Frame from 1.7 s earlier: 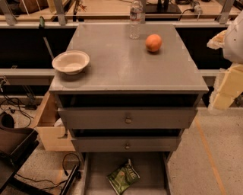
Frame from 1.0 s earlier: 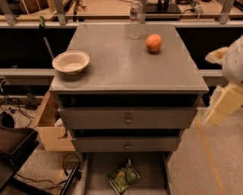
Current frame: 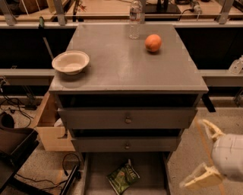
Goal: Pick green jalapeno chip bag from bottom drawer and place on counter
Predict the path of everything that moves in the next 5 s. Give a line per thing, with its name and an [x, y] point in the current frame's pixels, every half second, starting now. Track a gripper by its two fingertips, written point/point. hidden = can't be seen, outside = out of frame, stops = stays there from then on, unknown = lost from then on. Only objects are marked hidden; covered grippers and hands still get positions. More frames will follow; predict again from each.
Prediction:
robot gripper with yellow fingers: [180, 186]/[200, 121] [166, 187]/[187, 127] [151, 188]/[175, 133] [135, 187]/[159, 137] [128, 182]/[150, 137] [130, 181]/[150, 141] [134, 189]/[153, 153] [134, 193]/[153, 160] [129, 192]/[148, 160] [124, 187]/[144, 160] [123, 186]/[142, 160]

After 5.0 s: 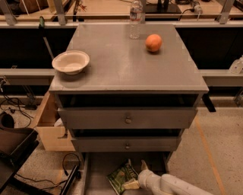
green jalapeno chip bag: [123, 177] [123, 177] [121, 179] [118, 181] [117, 182] [116, 182] [116, 182] [116, 182] [116, 182] [118, 183] [127, 183]
robot gripper with yellow fingers: [123, 186]/[142, 160] [118, 188]/[137, 163] [116, 187]/[130, 164] [116, 183]/[123, 168] [116, 181]/[121, 171] [116, 181]/[120, 171] [116, 181]/[120, 171] [116, 181]/[120, 171] [116, 181]/[120, 171] [118, 181]/[122, 172] [128, 180]/[132, 174]

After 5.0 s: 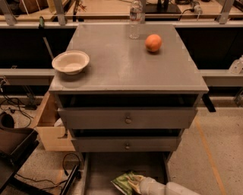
green jalapeno chip bag: [127, 183] [131, 184] [136, 179] [141, 169] [150, 157] [159, 149] [164, 145] [169, 138] [177, 123] [182, 102] [179, 82]
robot gripper with yellow fingers: [128, 180]/[132, 174] [132, 181]/[137, 175] [138, 176]/[142, 171] [144, 166]/[150, 161] [153, 153]/[159, 149] [160, 145]/[167, 140] [164, 141]/[172, 135] [168, 134]/[177, 128] [176, 120]/[186, 113] [180, 98]/[192, 92] [177, 78]/[188, 71]

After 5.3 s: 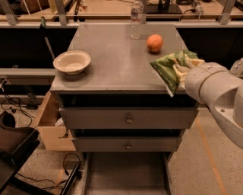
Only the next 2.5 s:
green jalapeno chip bag: [175, 69] [161, 61] [148, 55] [148, 54] [147, 58] [147, 64]
robot gripper with yellow fingers: [174, 66]/[185, 58] [161, 57]/[170, 50] [149, 51]/[158, 43] [148, 49]/[157, 42] [146, 50]/[158, 41] [143, 52]/[158, 40]

